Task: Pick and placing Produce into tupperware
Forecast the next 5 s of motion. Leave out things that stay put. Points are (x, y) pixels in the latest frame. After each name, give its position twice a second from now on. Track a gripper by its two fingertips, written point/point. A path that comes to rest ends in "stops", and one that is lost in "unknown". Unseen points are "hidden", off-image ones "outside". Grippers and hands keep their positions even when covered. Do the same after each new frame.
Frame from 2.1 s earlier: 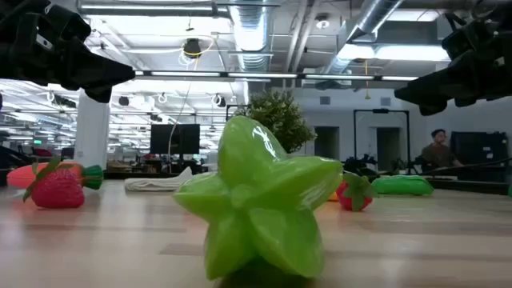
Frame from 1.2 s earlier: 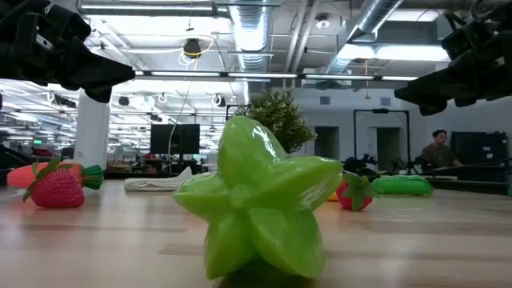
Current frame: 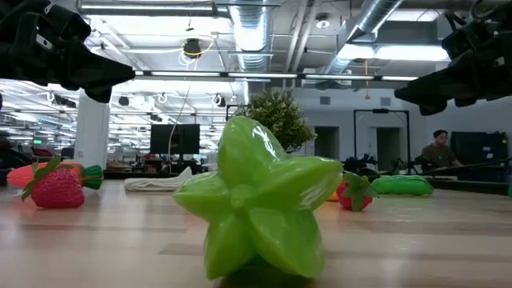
robot's right gripper: (407, 89)/(396, 96) (407, 89)/(396, 96) (407, 89)/(396, 96) (407, 89)/(396, 96) (407, 89)/(396, 96) (406, 81)/(395, 92) (406, 81)/(395, 91) (402, 60)/(392, 73) (399, 29)/(391, 41) (373, 77)/(372, 84) (372, 111)/(372, 112)

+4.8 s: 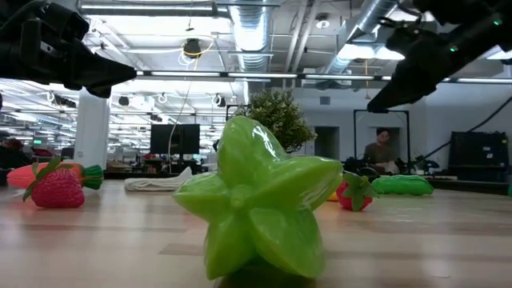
green toy pea pod: (402, 185) (402, 185) (402, 185) (402, 185) (402, 185) (402, 185) (402, 185) (402, 185) (403, 185) (399, 180) (382, 157)
robot's right gripper: (368, 107)/(368, 109) (390, 135)/(390, 134) (399, 164)/(396, 161) (397, 168)/(392, 164) (397, 177)/(395, 173) (405, 195)/(401, 189) (398, 191)/(396, 187) (397, 190)/(396, 187) (398, 190)/(396, 188) (399, 191)/(396, 188) (387, 164)/(386, 164)

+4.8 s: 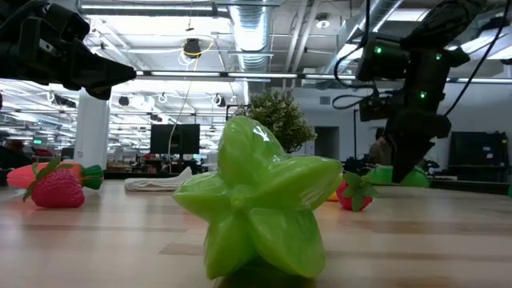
green toy pea pod: (395, 176) (363, 129) (330, 86) (294, 87) (265, 116) hidden hidden hidden hidden hidden hidden
robot's left gripper: (135, 76)/(133, 74) (135, 76)/(133, 74) (135, 76)/(133, 74) (135, 76)/(133, 74) (135, 76)/(133, 74) (135, 76)/(132, 74) (135, 76)/(132, 74) (135, 76)/(132, 74) (131, 75)/(128, 73) (118, 96)/(114, 93) (132, 99)/(129, 97)
robot's right gripper: (394, 180)/(392, 178) (366, 132)/(364, 135) (324, 80)/(321, 85) (285, 81)/(284, 85) (253, 117)/(254, 119) (258, 143)/(260, 142) (264, 150)/(266, 149) (264, 151)/(267, 149) (277, 100)/(276, 102) (360, 18)/(343, 30) (373, 5)/(356, 16)

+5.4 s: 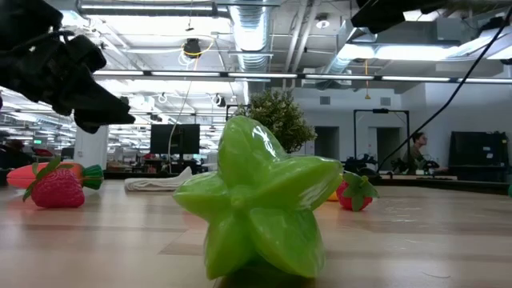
robot's left gripper: (133, 122)/(128, 113) (136, 132)/(137, 127) (103, 136)/(90, 108) (87, 148)/(82, 129) (84, 140)/(76, 124) (71, 153)/(63, 153) (72, 159)/(64, 160) (73, 169)/(64, 170) (68, 179)/(58, 181) (78, 179)/(67, 181) (73, 192)/(59, 198)
robot's right gripper: (372, 15)/(356, 24) (376, 21)/(360, 29) (376, 21)/(359, 29) (376, 21)/(359, 29) (377, 22)/(360, 30) (381, 30)/(364, 38) (379, 27)/(363, 35) stops

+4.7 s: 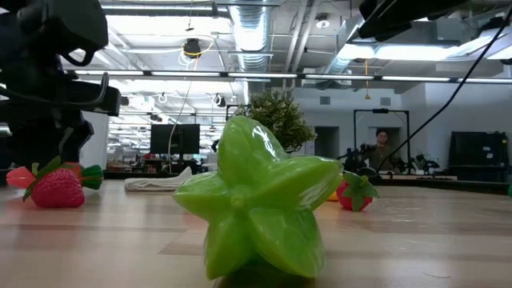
orange toy carrot: (55, 176) (56, 176) (56, 177) (56, 177) (56, 177) (55, 177) (56, 177) (57, 176) (94, 143) (148, 106) (197, 80)
robot's left gripper: (74, 191)/(60, 197) (73, 191)/(60, 196) (72, 191)/(61, 195) (72, 191)/(61, 195) (72, 191)/(61, 195) (71, 191)/(60, 195) (72, 191)/(62, 195) (75, 191)/(65, 194) (100, 170)/(90, 171) (189, 81)/(185, 84) (217, 73)/(215, 77)

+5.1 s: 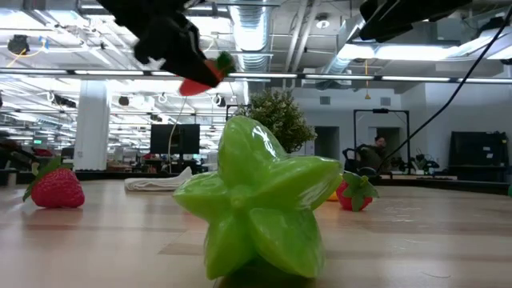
orange toy carrot: (206, 75) (240, 106) (243, 122) (245, 128) hidden hidden hidden hidden hidden hidden hidden
robot's left gripper: (221, 80)/(220, 85) (255, 113)/(256, 123) (260, 130)/(259, 135) (258, 136)/(255, 135) (257, 147)/(253, 147) (259, 164)/(256, 165) (259, 164)/(256, 166) (254, 108)/(247, 104) (153, 96)/(135, 81) (100, 120)/(77, 115) (91, 124)/(73, 121)
robot's right gripper: (380, 28)/(364, 37) (383, 32)/(366, 41) (384, 34)/(367, 42) (382, 31)/(365, 39) (379, 32)/(363, 40) (380, 34)/(364, 42) (378, 35)/(362, 43) (372, 46)/(358, 52) (362, 70)/(352, 74) (364, 121)/(351, 119) (365, 175)/(350, 170)

